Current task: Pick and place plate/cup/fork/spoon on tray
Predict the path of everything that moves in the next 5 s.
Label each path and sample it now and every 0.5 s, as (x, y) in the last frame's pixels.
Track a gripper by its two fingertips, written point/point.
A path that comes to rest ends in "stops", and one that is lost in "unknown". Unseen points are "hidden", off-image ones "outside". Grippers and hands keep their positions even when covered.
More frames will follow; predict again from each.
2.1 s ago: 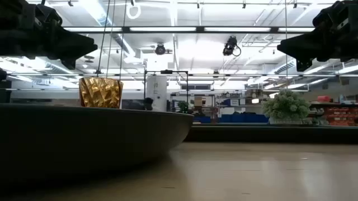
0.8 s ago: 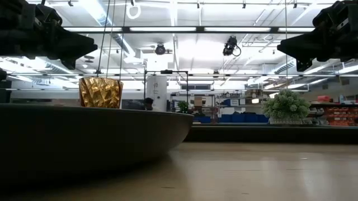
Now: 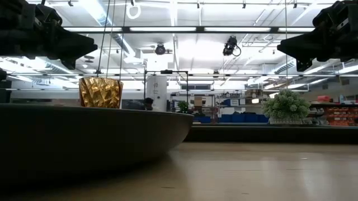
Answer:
gold faceted cup: (101, 104) (101, 104) (101, 104) (101, 104) (101, 104) (101, 104) (101, 104) (101, 104) (101, 104) (100, 104) (116, 91)
left gripper: (97, 47)/(94, 40) (97, 47)/(94, 40) (97, 49)/(93, 42) (98, 52)/(94, 45) (104, 60)/(103, 53) (111, 67)/(111, 58) (110, 80)/(114, 74) (102, 89)/(102, 90) (97, 94)/(95, 97) (99, 92)/(97, 92) (111, 83)/(109, 83)

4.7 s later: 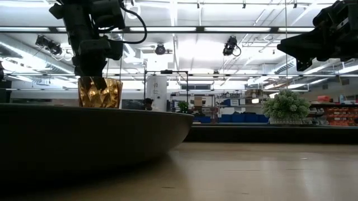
gold faceted cup: (100, 104) (126, 83) (178, 82) (213, 96) (221, 105) (226, 110) (227, 110) (230, 110) (236, 110) (242, 110) (247, 110)
left gripper: (99, 92)/(98, 91) (119, 77)/(116, 78) (173, 74)/(170, 75) (208, 86)/(205, 87) (216, 93)/(212, 94) (222, 90)/(217, 92) (214, 86)/(209, 88) (204, 97)/(201, 97) (218, 100)/(215, 101) (230, 103)/(227, 104) (237, 104)/(234, 106)

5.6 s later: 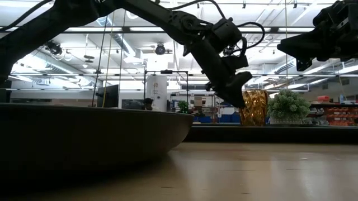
gold faceted cup: (253, 110) (254, 110) (262, 111) (262, 111) (266, 111) (269, 111) stops
left gripper: (244, 107)/(242, 108) (241, 104)/(238, 106) (249, 99)/(247, 100) (248, 108)/(245, 109) (254, 113)/(252, 115) (246, 106)/(243, 107) (220, 85)/(217, 87) (167, 68)/(164, 69) (115, 63)/(113, 64) (77, 86)/(74, 87) (49, 110)/(44, 113)

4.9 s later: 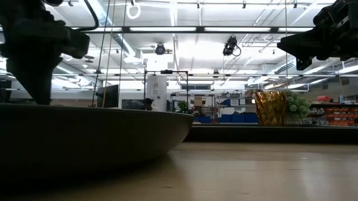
dark round plate: (62, 141) (62, 141) (60, 141) (57, 143) (118, 113) (192, 95) (231, 102) (248, 111) (259, 117) (261, 123) (261, 123)
left gripper: (48, 109)/(44, 111) (43, 120)/(35, 125) (31, 132)/(20, 138) (33, 125)/(27, 130) (78, 100)/(74, 104) (140, 95)/(136, 98) (181, 104)/(177, 108) (200, 109)/(196, 112) (208, 113)/(204, 116) (209, 114)/(205, 120) (194, 119)/(191, 121)

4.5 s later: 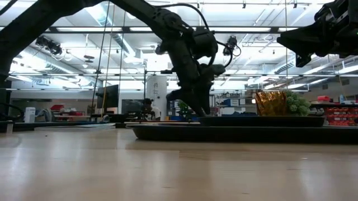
dark round plate: (261, 123) (261, 123) (278, 124) (289, 124) stops
left gripper: (209, 114)/(205, 120) (194, 119)/(191, 121) (210, 118)/(207, 120) (198, 108)/(195, 110) (134, 88)/(132, 89) (59, 87)/(56, 88) outside outside outside outside outside

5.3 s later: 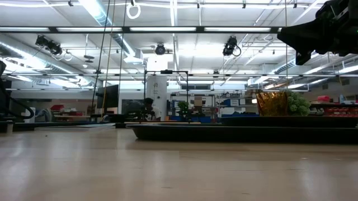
pale plastic fork: hidden (4, 125) (65, 112) (125, 99) (177, 82) (201, 94) (208, 115) (201, 123) (199, 126) (201, 130) (201, 130)
left gripper: outside (2, 121)/(0, 123) (66, 106)/(63, 108) (130, 92)/(127, 94) (180, 74)/(178, 77) (204, 84)/(201, 87) (211, 107)/(208, 108) (204, 117)/(200, 118) (202, 118)/(197, 120) (192, 111)/(184, 113) (147, 88)/(144, 89)

